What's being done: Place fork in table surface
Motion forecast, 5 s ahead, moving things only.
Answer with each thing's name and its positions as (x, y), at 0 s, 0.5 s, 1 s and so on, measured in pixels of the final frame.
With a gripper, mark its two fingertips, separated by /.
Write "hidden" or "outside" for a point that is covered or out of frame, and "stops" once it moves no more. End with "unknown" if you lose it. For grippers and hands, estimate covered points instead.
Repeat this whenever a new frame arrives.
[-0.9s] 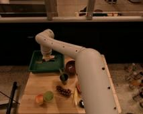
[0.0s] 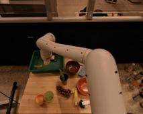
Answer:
metal fork: (44, 65) (44, 69) (44, 71) (44, 74) (44, 76) (44, 78) (44, 79) (45, 80) (45, 81) (46, 81) (46, 82)
robot's right gripper: (46, 65)/(45, 64) (45, 69)/(45, 68) (45, 72)/(44, 71) (45, 75)/(44, 74) (44, 77)/(44, 76) (44, 79)/(44, 78) (45, 80)/(44, 79) (45, 81)/(45, 80) (46, 82)/(45, 81) (46, 82)/(45, 81) (46, 83)/(45, 82)

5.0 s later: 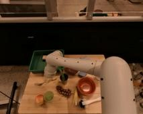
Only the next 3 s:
metal fork: (46, 82) (45, 83) (45, 83) (45, 83) (44, 83) (44, 84) (45, 86)
robot's right gripper: (46, 83)/(45, 82) (45, 84)/(45, 83) (45, 84)/(45, 83) (45, 84)/(44, 84) (46, 87)/(42, 81) (47, 89)/(40, 78) (47, 88)/(39, 77)

